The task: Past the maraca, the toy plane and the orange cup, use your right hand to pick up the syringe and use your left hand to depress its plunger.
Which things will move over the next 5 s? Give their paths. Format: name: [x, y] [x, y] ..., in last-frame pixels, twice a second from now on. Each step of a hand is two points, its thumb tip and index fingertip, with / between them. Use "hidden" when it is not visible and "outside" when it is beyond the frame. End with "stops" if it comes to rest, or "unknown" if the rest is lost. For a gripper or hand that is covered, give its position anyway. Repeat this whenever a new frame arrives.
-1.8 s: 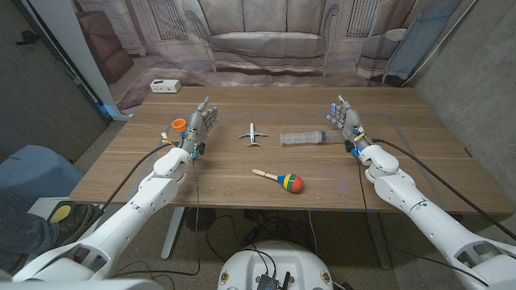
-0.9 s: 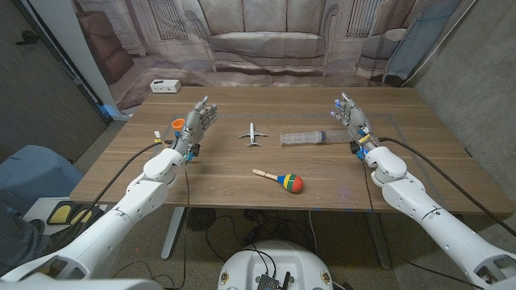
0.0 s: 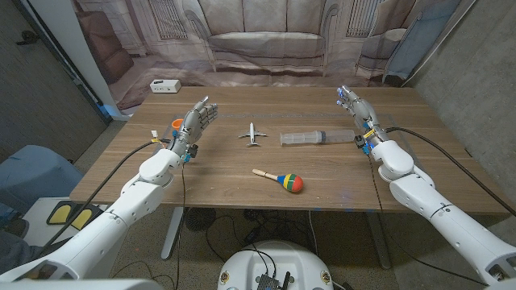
left robot hand: [207, 97]/[216, 105] [207, 95]/[215, 103] [207, 93]/[215, 101] [208, 89]/[215, 97] [209, 86]/[215, 93] [208, 86]/[216, 94] [210, 87]/[218, 95] [212, 88]/[220, 96] stops
right robot hand: [343, 85]/[339, 90] [341, 87]/[342, 86] [340, 89]/[347, 83] [341, 93]/[350, 82] [340, 96]/[352, 82] [337, 102]/[348, 85] [335, 108]/[345, 88] [334, 114]/[342, 92] [333, 120]/[339, 96] [333, 124]/[335, 99] [334, 128]/[333, 103]

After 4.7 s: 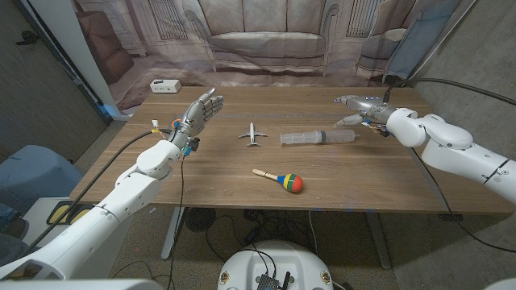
right robot hand: [334, 126]/[334, 101] [335, 129]/[333, 105] [336, 133]/[331, 109] [336, 137]/[330, 113] [335, 140]/[329, 117] [334, 143]/[327, 121] [333, 143]/[326, 123] [332, 144]/[326, 125] stops

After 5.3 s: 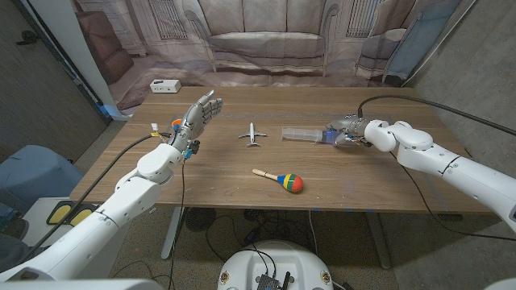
large clear syringe: [319, 136] [320, 136] [320, 135] [319, 133] [320, 130] [321, 127] [321, 124] [320, 118] [318, 112] [319, 105] [321, 99]
left robot hand: [213, 91]/[221, 99] [213, 92]/[221, 100] [214, 92]/[223, 100] [214, 91]/[223, 100] [215, 91]/[223, 99] [216, 90]/[224, 98] [217, 88]/[225, 96] [218, 87]/[226, 95] [220, 85]/[227, 93] [221, 83]/[228, 91] [222, 81]/[230, 89]
right robot hand: [334, 145]/[327, 129] [334, 146]/[328, 129] [335, 146]/[328, 129] [333, 143]/[329, 126] [332, 140]/[331, 123] [331, 138]/[332, 121] [330, 137]/[333, 119] [327, 132]/[331, 115] [325, 128]/[330, 110] [324, 123]/[330, 105] [325, 118]/[332, 101]

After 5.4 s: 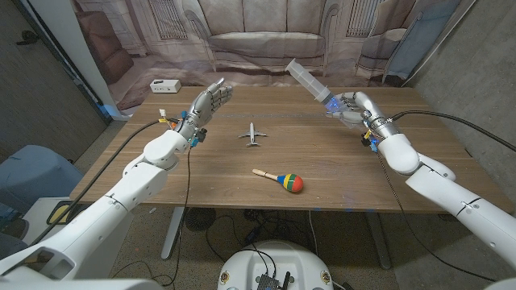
large clear syringe: [324, 95] [323, 95] [322, 95] [318, 97] [316, 97] stops
left robot hand: [223, 79]/[231, 87] [227, 73]/[234, 80] [231, 67]/[238, 73] [235, 61]/[243, 67] [240, 58]/[248, 63] [248, 57]/[256, 61] [256, 60]/[264, 63] [263, 62]/[271, 64] [267, 63]/[274, 64] stops
right robot hand: [327, 114]/[334, 97] [326, 114]/[333, 97] [324, 114]/[332, 97] [322, 114]/[330, 97] [319, 114]/[327, 97] stops

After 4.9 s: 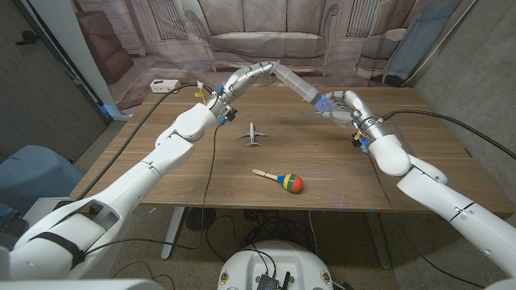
large clear syringe: [313, 96] [314, 94] [316, 95] [318, 95] [320, 97] [321, 98] [323, 99] [325, 100] stops
left robot hand: [268, 63]/[276, 64] [269, 61]/[277, 63] [273, 62]/[280, 63] [277, 64]/[284, 64] [280, 66]/[288, 67] [284, 69]/[291, 70] [287, 71]/[295, 72] [290, 74]/[298, 75] [293, 77]/[302, 78] stops

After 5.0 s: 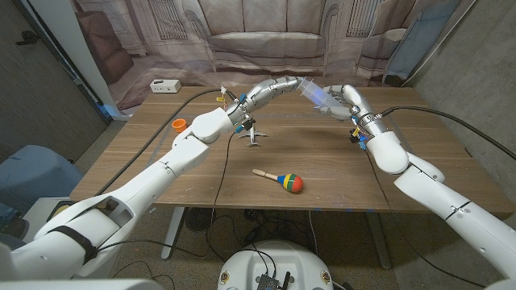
left robot hand: [294, 77]/[302, 79] [294, 78]/[302, 80] [292, 79]/[300, 80] [288, 78]/[297, 80] [283, 76]/[291, 77] [275, 74]/[283, 75] [268, 71]/[275, 73] [259, 69]/[265, 71] [249, 69]/[256, 72] [244, 70]/[251, 74] [244, 71]/[251, 76]

